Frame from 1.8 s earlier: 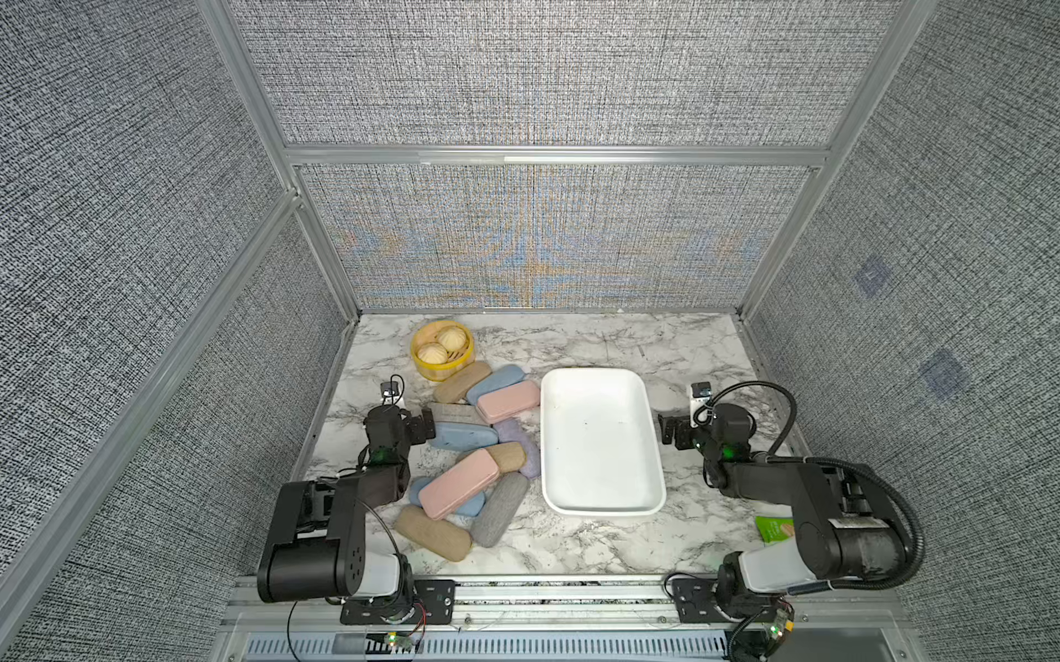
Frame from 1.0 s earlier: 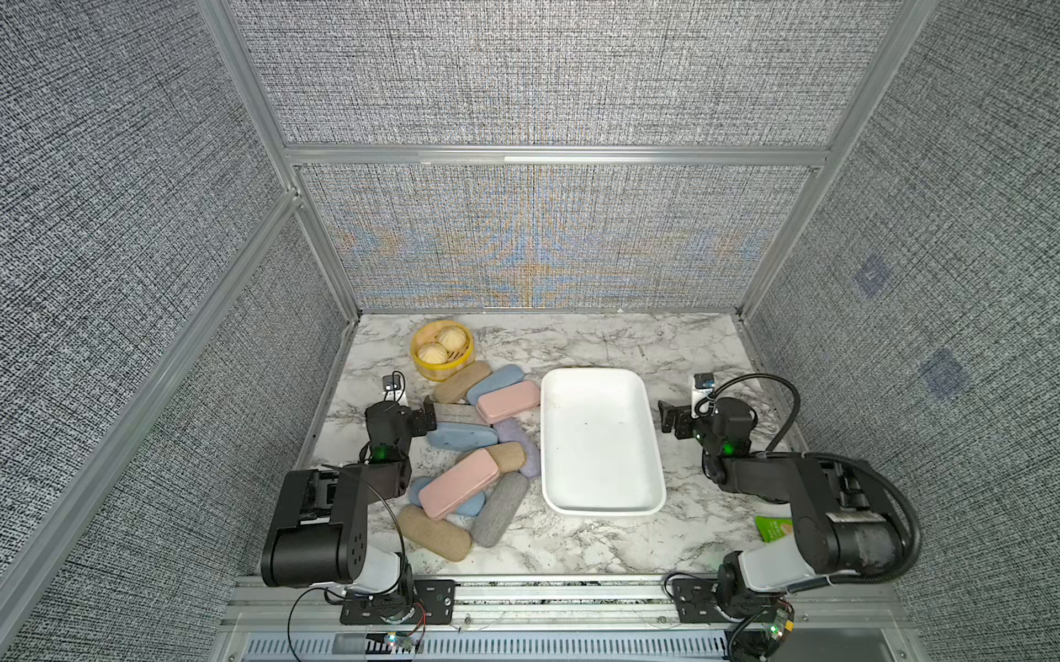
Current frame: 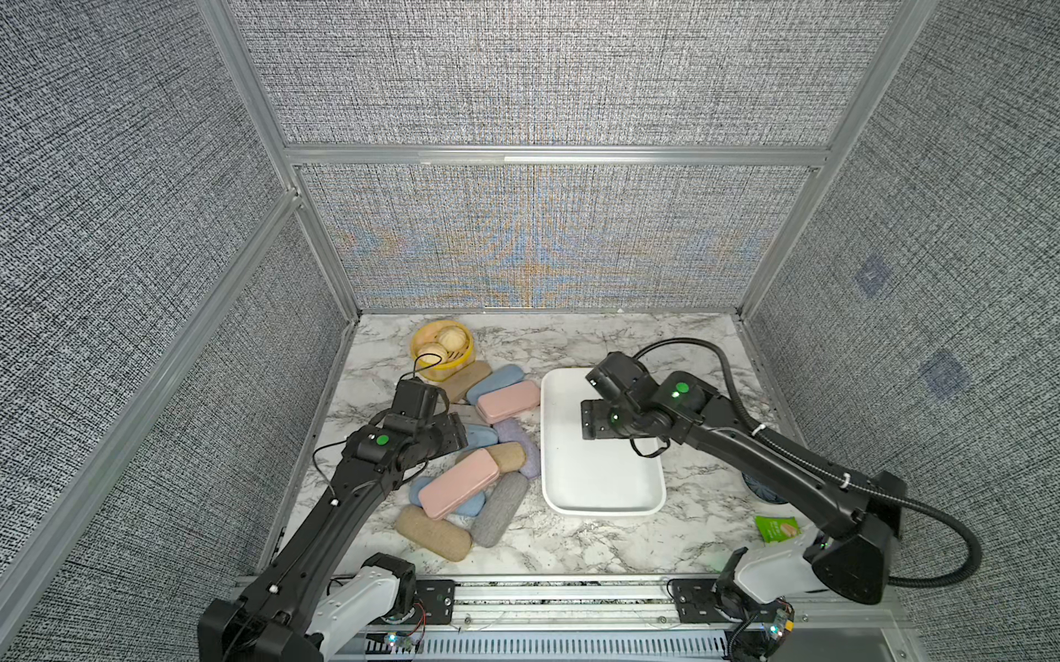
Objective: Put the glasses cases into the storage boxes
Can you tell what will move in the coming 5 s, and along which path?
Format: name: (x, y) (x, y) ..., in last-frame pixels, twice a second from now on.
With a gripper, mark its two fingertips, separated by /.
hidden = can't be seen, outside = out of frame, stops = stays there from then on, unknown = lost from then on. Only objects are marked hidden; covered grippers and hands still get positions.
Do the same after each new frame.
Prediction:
blue glasses case: (495, 384) (495, 384) (495, 384) (495, 384) (495, 385) (493, 387) (493, 376) (537, 375) (575, 390) (579, 404) (576, 412)
robot's left gripper: (432, 441)/(463, 430) (478, 436)/(509, 435) (458, 424)/(491, 419) (479, 370)/(507, 367) (482, 381)/(511, 386) (484, 386)/(509, 391) (486, 382)/(507, 385) (530, 365)/(554, 366) (569, 391)/(593, 390) (567, 410)/(591, 407) (562, 417)/(585, 414)
robot's right gripper: (585, 421)/(625, 421) (565, 441)/(604, 436) (566, 441)/(606, 436) (574, 438)/(614, 435) (583, 441)/(623, 439) (583, 441)/(623, 439) (584, 438)/(623, 437) (596, 429)/(636, 430) (634, 435)/(675, 443) stops

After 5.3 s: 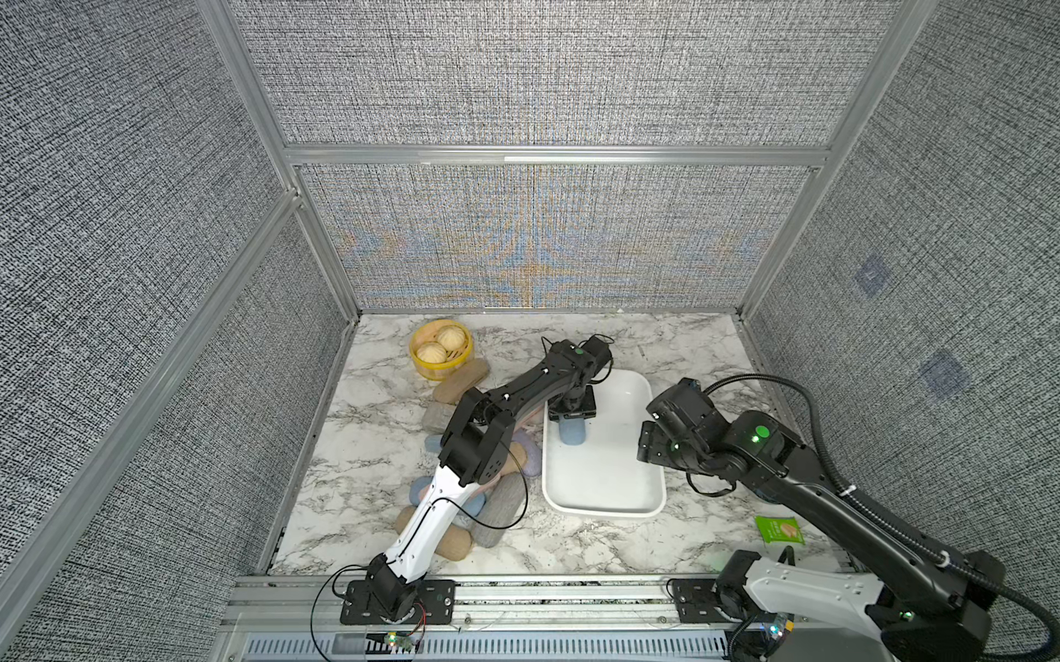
robot's left gripper: (560, 419)/(583, 417) (559, 418)/(586, 415) (558, 401)/(590, 398) (471, 393)/(518, 392) (419, 427)/(465, 416) (416, 446)/(460, 430) (414, 452)/(458, 434) (413, 460)/(457, 442) (411, 466)/(454, 446) (413, 469)/(455, 450) (416, 473)/(456, 452)
robot's right gripper: (640, 442)/(680, 451) (639, 440)/(680, 450) (623, 437)/(664, 443) (523, 479)/(564, 464) (484, 507)/(529, 488) (483, 507)/(526, 490) (479, 506)/(521, 488) (491, 534)/(531, 513) (478, 533)/(520, 513) (495, 532)/(523, 521) (497, 528)/(525, 515)

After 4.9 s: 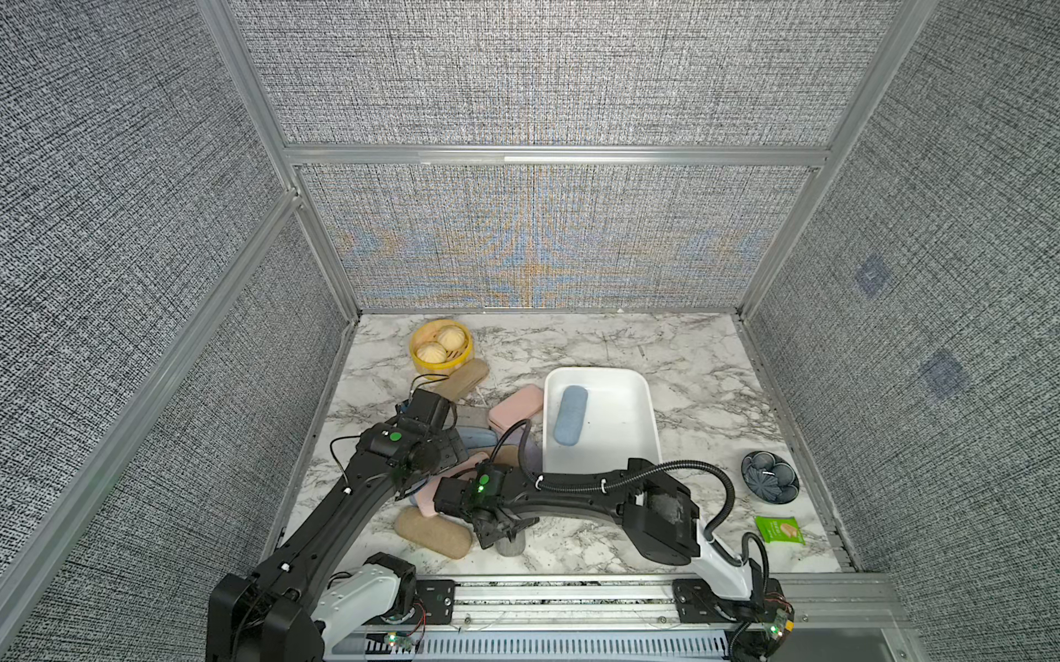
gray fabric glasses case: (510, 518) (516, 508) (546, 467) (587, 429) (593, 420) stops
robot's left gripper: (415, 472)/(456, 452) (423, 472)/(461, 451) (421, 461)/(459, 440) (421, 465)/(458, 444) (421, 460)/(457, 441) (422, 458)/(458, 439) (421, 457)/(457, 439) (417, 455)/(458, 435) (424, 404)/(467, 392) (440, 392)/(479, 392) (435, 387)/(473, 387)
robot's right gripper: (495, 531)/(525, 516) (496, 522)/(519, 509) (521, 476)/(547, 466) (576, 430)/(600, 427) (581, 424)/(603, 423) (585, 421)/(607, 421) (584, 422)/(606, 420) (578, 419)/(607, 417) (577, 417)/(613, 414) (582, 432)/(621, 431) (585, 437)/(625, 438)

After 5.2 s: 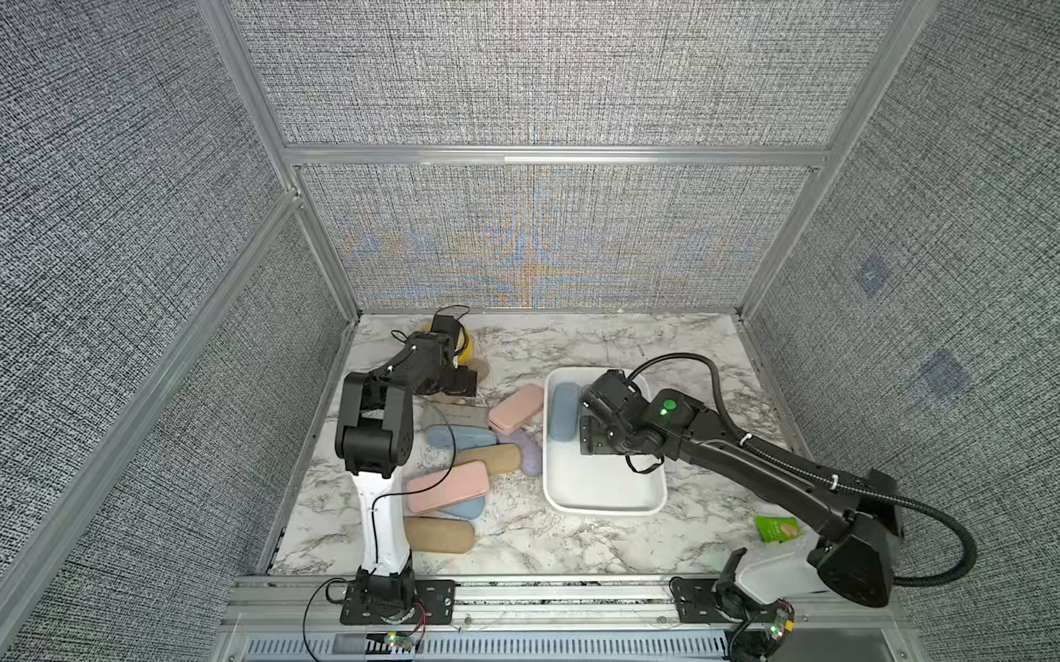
tan glasses case: (462, 381) (467, 380) (470, 379) (503, 370) (577, 377) (622, 398) (621, 411) (626, 417) stops
robot's left gripper: (433, 392)/(470, 393) (450, 394)/(479, 394) (462, 394)/(484, 393) (475, 375)/(499, 374) (573, 404)/(599, 403) (611, 414)/(636, 411) (612, 429)/(636, 426) (608, 419)/(646, 414) (495, 399)/(542, 394) (394, 451)/(441, 432) (391, 464)/(431, 434)
robot's right gripper: (584, 437)/(625, 437) (586, 436)/(627, 437) (591, 436)/(630, 437) (607, 426)/(646, 430) (669, 435)/(711, 448) (687, 448)/(730, 464) (682, 449)/(725, 463) (666, 445)/(709, 456) (550, 462)/(589, 443) (466, 530)/(492, 494) (437, 561)/(456, 521)

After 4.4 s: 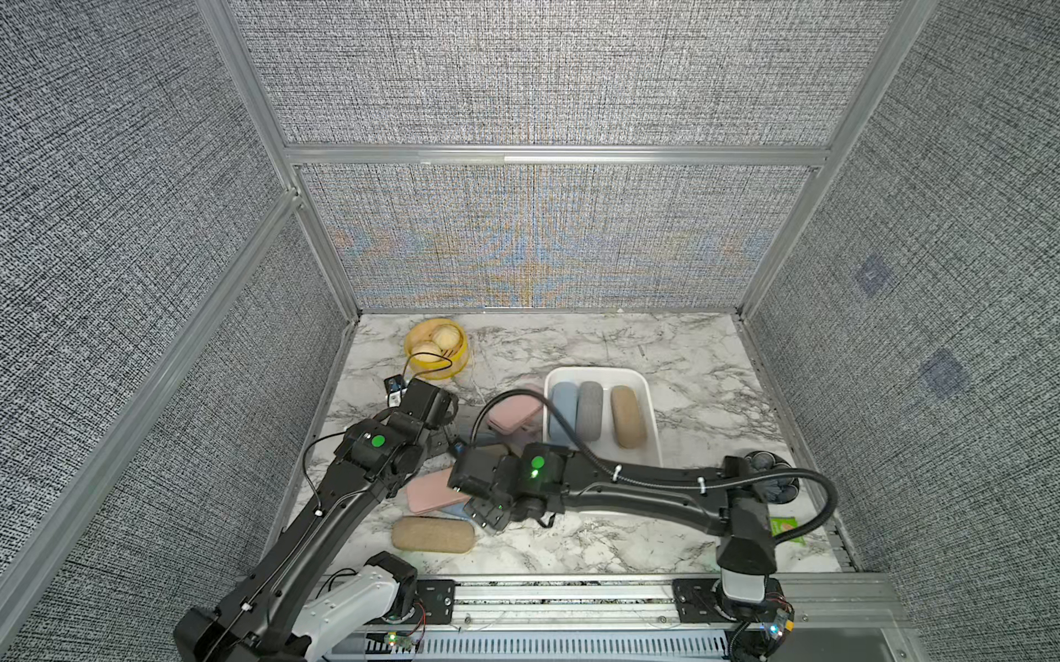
tan glasses case: (432, 535) (432, 534) (431, 533) (438, 530) (473, 517) (519, 498) (593, 468) (620, 472) stops
robot's left gripper: (397, 446)/(445, 428) (394, 463)/(434, 434) (392, 472)/(428, 439) (395, 473)/(430, 442) (395, 464)/(430, 433) (405, 459)/(438, 430) (412, 464)/(444, 437) stops
robot's right gripper: (478, 511)/(506, 478) (436, 558)/(456, 519) (440, 557)/(457, 521) (439, 552)/(452, 522) (451, 553)/(464, 526) (493, 528)/(513, 505) (580, 474)/(606, 470) (607, 489)/(633, 488) (612, 488)/(637, 489) (613, 482)/(637, 482) (614, 476)/(646, 473)

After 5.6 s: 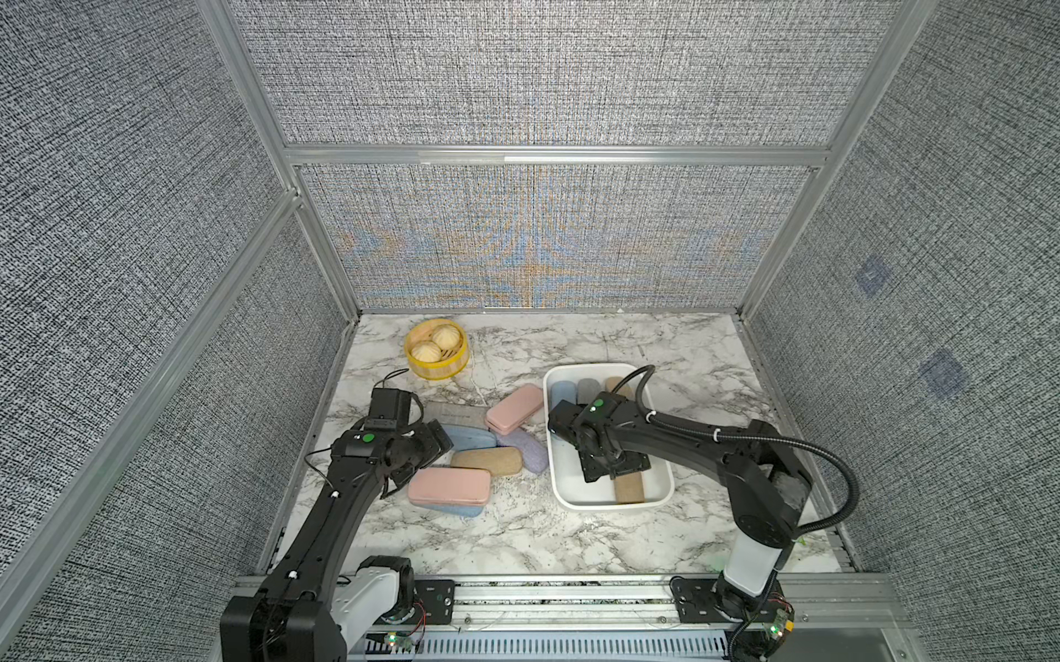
blue glasses case: (462, 437) (462, 437) (462, 437) (462, 437) (462, 437) (462, 437) (462, 439) (459, 439) (489, 420) (550, 435) (608, 449)
robot's left gripper: (418, 466)/(449, 442) (415, 468)/(447, 443) (418, 473)/(450, 450) (453, 457)/(486, 444) (440, 431)/(469, 411) (438, 446)/(461, 424) (446, 441)/(458, 428) (448, 436)/(454, 430) (478, 411)/(485, 405) (596, 411)/(604, 407) (598, 439)/(606, 436)
robot's right gripper: (602, 472)/(640, 464) (614, 472)/(648, 463) (621, 469)/(655, 461) (598, 455)/(637, 450) (590, 459)/(627, 454) (594, 461)/(630, 456) (602, 458)/(638, 454) (617, 453)/(655, 451) (645, 441)/(684, 445) (682, 453)/(722, 463) (692, 458)/(733, 469)

